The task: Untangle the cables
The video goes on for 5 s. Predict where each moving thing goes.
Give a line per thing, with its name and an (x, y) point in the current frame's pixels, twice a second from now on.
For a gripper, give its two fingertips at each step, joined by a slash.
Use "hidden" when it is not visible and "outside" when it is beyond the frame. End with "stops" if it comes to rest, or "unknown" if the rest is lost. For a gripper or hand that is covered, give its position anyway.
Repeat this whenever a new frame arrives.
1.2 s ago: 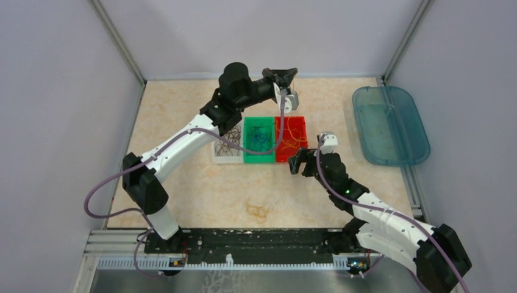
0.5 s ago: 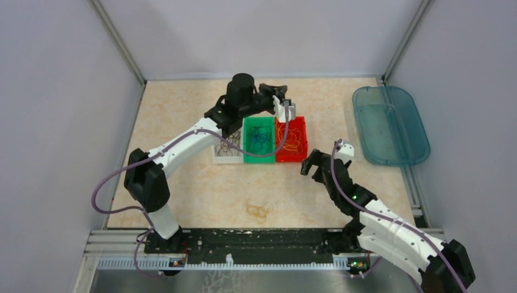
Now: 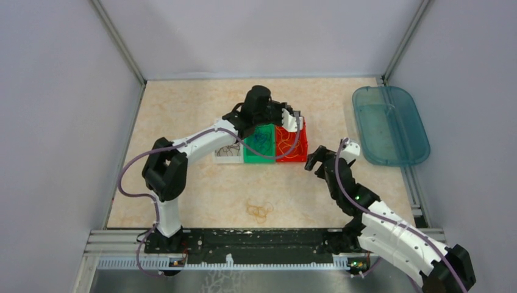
coiled yellow cable: (258, 212) (258, 212) (258, 212) (258, 212) (258, 212) (261, 198) (266, 173) (271, 148) (285, 138) (291, 138) (292, 138)
robot's left gripper: (291, 108)/(291, 108) (300, 110)/(300, 110) (293, 127)/(291, 136) (272, 116)/(266, 138) (223, 106)/(231, 129) (185, 107)/(202, 120) (182, 118)/(199, 130) (180, 122)/(197, 133) (165, 120)/(184, 126) (163, 119)/(183, 124) (172, 129)/(191, 133)
robot's right gripper: (309, 155)/(329, 162) (313, 151)/(332, 159) (314, 154)/(332, 161) (299, 157)/(319, 159) (261, 202)/(275, 190) (254, 215)/(262, 203) (251, 192)/(252, 191) (273, 150)/(273, 150) (299, 129)/(299, 129) (287, 127)/(308, 128) (312, 116)/(337, 121)

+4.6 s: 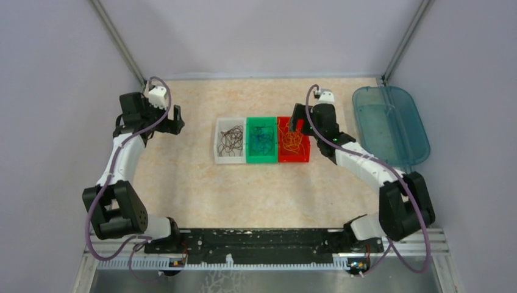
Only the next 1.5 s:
robot's left gripper: (163, 118)/(183, 123) (178, 138)/(196, 141) (182, 141)/(200, 145) (185, 136)/(205, 141)
robot's right gripper: (290, 121)/(312, 123) (328, 127)/(353, 134) (356, 144)/(377, 157) (346, 138)/(369, 146)

